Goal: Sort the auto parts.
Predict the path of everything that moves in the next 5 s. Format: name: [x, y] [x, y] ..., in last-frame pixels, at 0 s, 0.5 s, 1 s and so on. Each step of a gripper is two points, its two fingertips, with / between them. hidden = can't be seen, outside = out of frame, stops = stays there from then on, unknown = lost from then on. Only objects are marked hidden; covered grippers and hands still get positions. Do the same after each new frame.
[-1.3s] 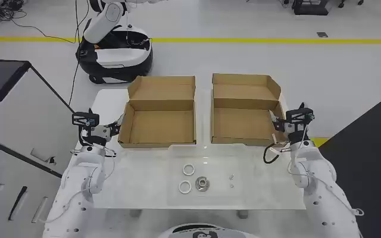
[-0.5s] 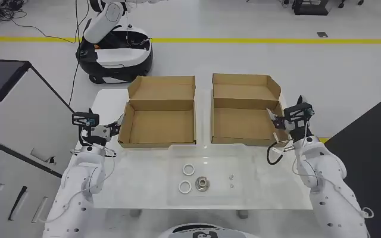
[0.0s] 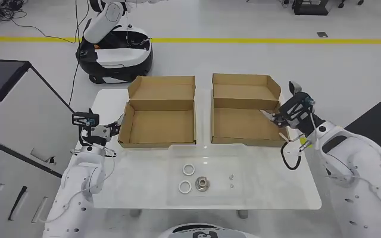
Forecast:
robot's right gripper: [257, 113]/[293, 82] [241, 130]/[261, 88] [224, 142]/[229, 98] [224, 161]/[219, 116] [232, 168]/[225, 125] [234, 182]/[227, 140] [234, 185]/[226, 145] [234, 189]/[226, 150] [229, 182]/[224, 161] [233, 183]/[229, 163] [235, 183]/[232, 165]

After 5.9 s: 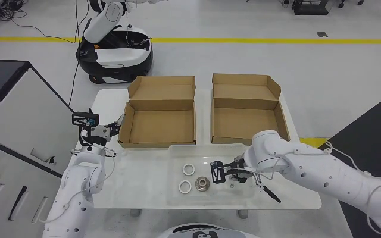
small silver bolt: [232, 177] [228, 171] [227, 163] [227, 155] [227, 150] [224, 150] [231, 151] [242, 155] [260, 162] [326, 168] [307, 160]
robot's right gripper: [233, 179]/[231, 170] [228, 169]/[228, 169] [222, 163]/[222, 162] [229, 151]/[229, 150] [232, 143]/[231, 142] [227, 146]/[226, 145] [231, 146]/[230, 145] [241, 145]/[240, 144] [261, 157]/[260, 156] [364, 186]/[361, 185] [274, 143]/[272, 142]

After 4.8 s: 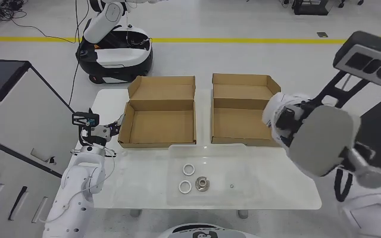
small silver bolt: [365, 171] [269, 150] [329, 152] [273, 149] [298, 156] [294, 146] [271, 124] [248, 102] [251, 91] [255, 93] [259, 107]
robot's right gripper: [342, 159]/[340, 158] [254, 142]/[253, 142] [325, 144]/[323, 143] [251, 140]/[250, 139] [294, 152]/[292, 151] [293, 151]/[292, 150] [222, 107]/[222, 107] [253, 101]/[253, 101] [253, 78]/[254, 78] [259, 91]/[259, 91] [261, 107]/[262, 107]

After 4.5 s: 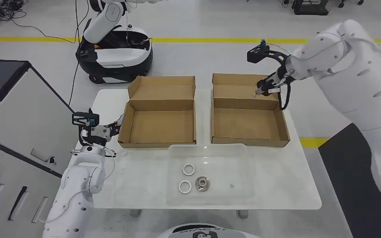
small silver bolt: [255, 95] [259, 108] [263, 121] [265, 124] [264, 126] [263, 126] [264, 126] [264, 126] [264, 126] [264, 126] hidden
robot's right gripper: [259, 93]/[259, 92] [262, 108]/[262, 108] [267, 119]/[267, 119] [269, 122]/[269, 122] [267, 124]/[268, 124] [265, 126]/[265, 126] [253, 128]/[275, 114] [248, 122]/[271, 101] [233, 136]/[251, 106] [224, 156]/[237, 122] [221, 179]/[228, 141]

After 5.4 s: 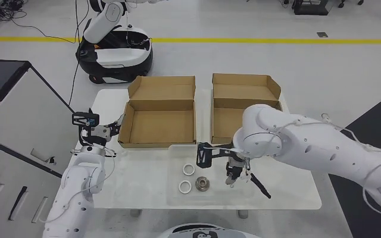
robot's right gripper: [229, 187]/[229, 147] [232, 192]/[231, 153] [234, 193]/[233, 164] [235, 193]/[235, 175] [234, 193]/[234, 178] [232, 192]/[233, 179] [232, 190]/[232, 181] [233, 187]/[233, 186] [231, 179]/[231, 178] [223, 174]/[223, 173] [216, 155]/[216, 155]

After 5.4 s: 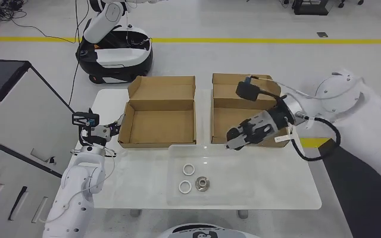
small silver nut: [227, 146] [227, 143] [268, 156] [326, 160] [297, 146] [305, 156] [297, 158] [276, 152] [293, 155] [291, 146] [289, 137]
robot's right gripper: [226, 146]/[226, 146] [226, 143]/[225, 142] [238, 156]/[237, 155] [332, 160]/[330, 160] [297, 144]/[295, 144] [245, 147]/[244, 146] [324, 161]/[321, 161] [244, 148]/[243, 148] [313, 160]/[311, 160] [313, 164]/[311, 164] [281, 137]/[280, 137]

